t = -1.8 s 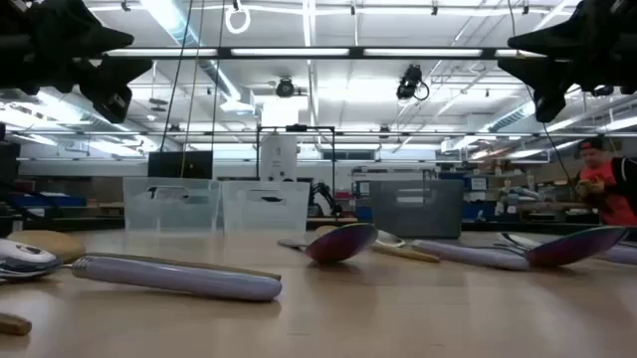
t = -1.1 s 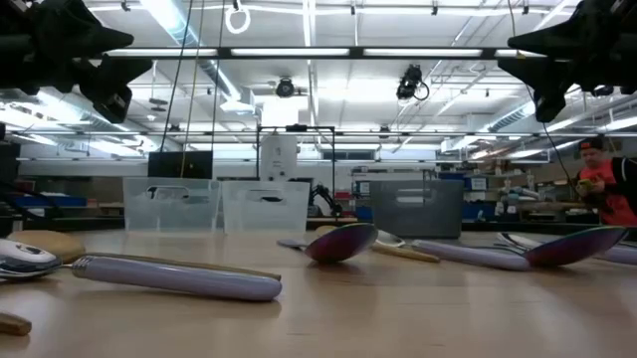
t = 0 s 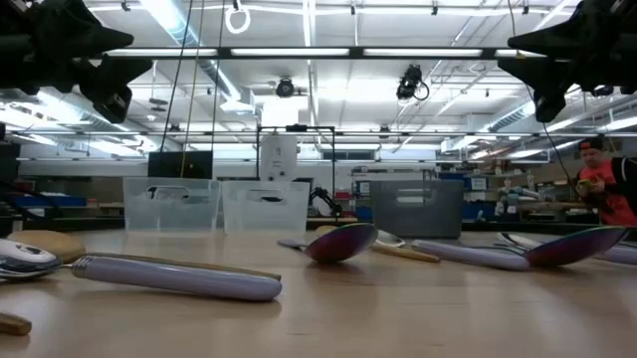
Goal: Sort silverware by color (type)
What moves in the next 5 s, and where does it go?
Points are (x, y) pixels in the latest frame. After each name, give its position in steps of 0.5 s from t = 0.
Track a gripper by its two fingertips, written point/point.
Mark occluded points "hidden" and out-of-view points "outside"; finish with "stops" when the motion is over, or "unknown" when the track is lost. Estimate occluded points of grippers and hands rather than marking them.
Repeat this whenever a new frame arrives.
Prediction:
robot's left gripper: (148, 62)/(130, 38) (150, 23)/outside (155, 33)/(140, 9) (175, 54)/(171, 40) (186, 95)/(180, 82) (199, 102)/(191, 81) (224, 109)/(224, 98) (231, 107)/(234, 101) stops
robot's right gripper: (507, 45)/(497, 64) (501, 46)/(494, 64) (493, 49)/(490, 68) (458, 71)/(460, 84) (403, 99)/(407, 108) (376, 146)/(384, 151) (405, 166)/(416, 171) (531, 181)/(539, 180) (593, 217)/(603, 214) (617, 246)/(626, 240) (612, 256)/(615, 255)

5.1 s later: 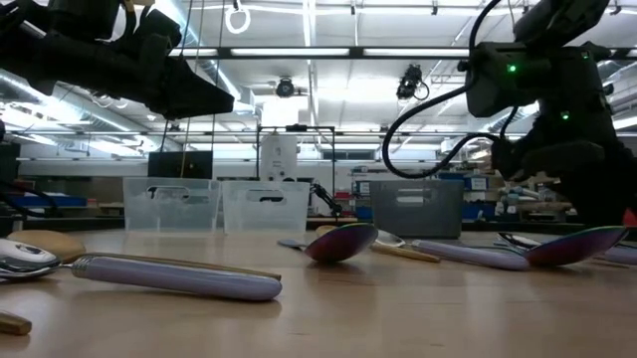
iridescent metal spoon: (571, 247) (560, 232) (511, 208) (462, 185) (413, 162) (418, 181) (422, 193) (425, 203) (427, 211) (429, 219) (430, 222)
gray plastic bin: (416, 209) (416, 209) (416, 209) (416, 209) (416, 209) (416, 209) (420, 209) (429, 209) stops
robot's left gripper: (232, 107)/(234, 99) (232, 106)/(234, 99) (232, 107)/(234, 99) (232, 107)/(234, 99) (232, 107)/(234, 99) (232, 107)/(234, 100) (232, 107)/(234, 100) (232, 108)/(234, 101) (229, 117)/(231, 110) (224, 136)/(225, 130) (231, 123)/(232, 116)
robot's right gripper: (606, 254)/(608, 253) (575, 234)/(575, 234) (491, 189)/(492, 189) (414, 154)/(414, 154) (408, 157)/(409, 158) (408, 180)/(409, 180) (418, 192)/(420, 193) (418, 200)/(424, 201) (407, 187)/(418, 190) (407, 159)/(416, 164) (445, 162)/(454, 166)

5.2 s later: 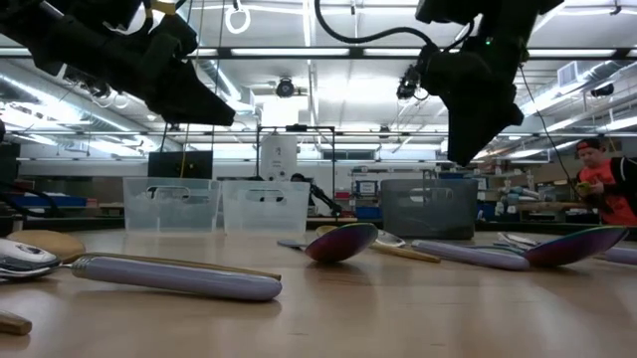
iridescent metal spoon: (599, 253) (599, 253) (599, 253) (599, 253) (599, 253) (599, 249) (600, 245) (600, 241) (583, 216) (542, 175) (505, 145)
robot's left gripper: (232, 121)/(234, 113) (237, 111)/(239, 102) (246, 127)/(250, 119) stops
robot's right gripper: (453, 159)/(462, 164) (479, 163)/(491, 170) (522, 179)/(533, 184) (568, 196)/(578, 197) (594, 229)/(607, 228) (617, 252)/(628, 250) (615, 262)/(620, 262) (610, 251)/(610, 250) (593, 228)/(594, 228) (523, 172)/(523, 172) (483, 133)/(484, 133)

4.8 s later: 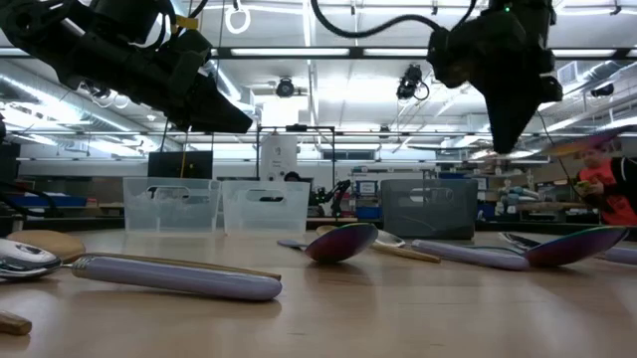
iridescent metal spoon: (522, 149) (480, 138) (451, 139) (429, 149) (407, 159) (410, 186) (429, 203) (439, 217) (441, 225) stops
gray plastic bin: (429, 209) (429, 209) (429, 209) (429, 209) (429, 209) (429, 209) (433, 209) (443, 209) stops
robot's left gripper: (247, 129)/(251, 123) (247, 129)/(251, 123) (247, 129)/(251, 123) (247, 129)/(251, 123) (246, 131)/(250, 126) (245, 134)/(249, 128) (245, 133)/(249, 128) (245, 133)/(249, 127) (220, 159)/(214, 151) (183, 151)/(170, 140) (128, 153)/(91, 132)
robot's right gripper: (503, 151)/(503, 151) (457, 131)/(458, 131) (432, 131)/(432, 131) (411, 129)/(412, 129) (401, 154)/(402, 155) (406, 183)/(406, 183) (423, 204)/(423, 204) (427, 216)/(430, 216) (412, 190)/(423, 192) (383, 138)/(391, 140) (376, 129)/(380, 136)

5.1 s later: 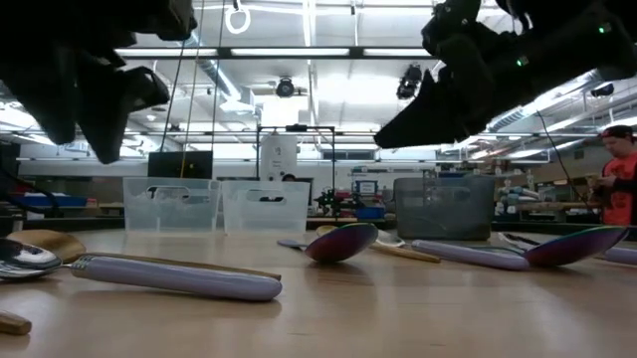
silver spoon with lavender handle: (131, 272) (131, 272) (131, 272) (131, 272) (131, 272) (131, 272) (129, 269) (119, 249) (108, 230) (120, 199) (161, 148)
robot's left gripper: (109, 159)/(65, 139) (109, 149)/(63, 120) (129, 206)/(84, 194) (111, 229)/(69, 232) (125, 178)/(88, 173) (141, 240)/(97, 258) (119, 285)/(60, 316) (94, 301)/(75, 311) (87, 257)/(71, 263) (117, 204)/(107, 207) (177, 154)/(174, 157)
robot's right gripper: (376, 140)/(381, 144) (369, 119)/(374, 118) (365, 127)/(370, 125) (361, 129)/(367, 128) (366, 123)/(371, 122) (369, 130)/(375, 129) stops

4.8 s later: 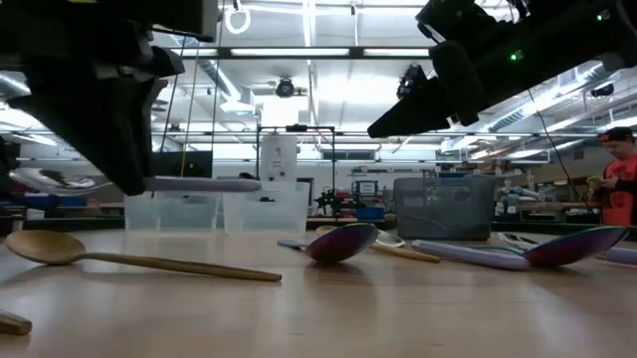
silver spoon with lavender handle: (133, 184) (202, 94) (206, 111) (198, 119) (200, 119) (197, 136) (198, 155) (184, 186) (174, 204) (172, 213) (171, 219)
robot's left gripper: (147, 187)/(141, 191) (201, 98)/(200, 99) (217, 110)/(217, 112) (202, 122)/(203, 123) (206, 118)/(208, 119) (202, 133)/(205, 135) (205, 151)/(208, 152) (186, 182)/(190, 181) (172, 206)/(178, 207) (188, 186)/(200, 189) (218, 157)/(221, 164)
robot's right gripper: (371, 132)/(376, 132) (374, 135)/(379, 135) (371, 125)/(377, 126) (369, 127)/(372, 128) (359, 140)/(360, 138) (352, 142)/(351, 139) (347, 139)/(347, 137) (351, 139)/(349, 137) (352, 137)/(351, 135) (354, 141)/(352, 140) (357, 147)/(355, 145)

